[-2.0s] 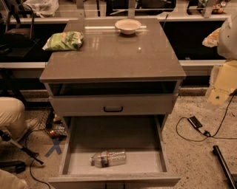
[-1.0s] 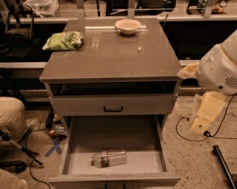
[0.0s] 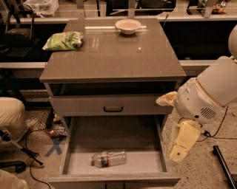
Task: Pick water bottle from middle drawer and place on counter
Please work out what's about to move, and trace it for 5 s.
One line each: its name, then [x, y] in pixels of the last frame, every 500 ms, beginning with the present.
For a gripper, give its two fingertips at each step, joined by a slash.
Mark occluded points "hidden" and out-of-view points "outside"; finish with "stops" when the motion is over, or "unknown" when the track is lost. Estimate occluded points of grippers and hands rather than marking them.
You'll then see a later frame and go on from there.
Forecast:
robot gripper with yellow fingers: [156, 102]/[171, 162] [153, 110]/[164, 169] [137, 128]/[142, 182] [125, 139]/[124, 188] [126, 137]/[123, 188] [125, 135]/[121, 185] [122, 131]/[116, 175] [120, 127]/[113, 167] [119, 125]/[113, 164] [118, 124]/[112, 160] [117, 123]/[113, 159]

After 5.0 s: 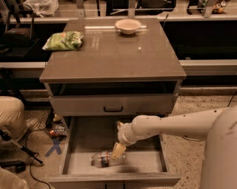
clear plastic water bottle: [109, 159] [109, 159] [109, 159] [109, 159] [109, 159] [106, 154] [106, 152] [110, 148] [113, 142] [119, 141] [121, 140]
robot gripper with yellow fingers: [117, 123]/[113, 159] [116, 125]/[114, 160] [114, 127]/[116, 162] [115, 129]/[117, 163] [114, 134]/[116, 164] [113, 140]/[114, 158] [115, 141]/[115, 155] [120, 139]/[118, 153] [124, 134]/[121, 149] [130, 135]/[127, 148] [132, 133]/[129, 147]

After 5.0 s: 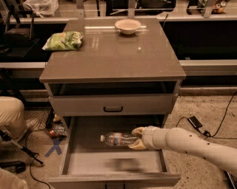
clear plastic water bottle: [121, 140] [131, 127] [141, 115] [149, 103] [154, 92] [159, 81] [158, 63] [149, 52] [140, 41] [133, 43] [127, 47]
robot gripper with yellow fingers: [132, 133]/[129, 147] [141, 120]/[139, 135] [151, 107]/[149, 123] [159, 95]/[157, 111] [165, 84]/[162, 100] [171, 73]/[167, 89] [170, 57]/[166, 72] [163, 47]/[158, 61] [155, 37]/[150, 51] [147, 39]/[142, 52] [141, 42]/[137, 55]

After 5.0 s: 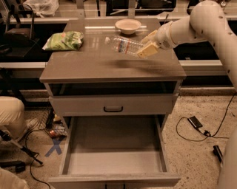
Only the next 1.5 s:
robot gripper with yellow fingers: [141, 42]/[137, 55] [144, 38]/[136, 58] [146, 34]/[136, 62] [148, 32]/[135, 64]

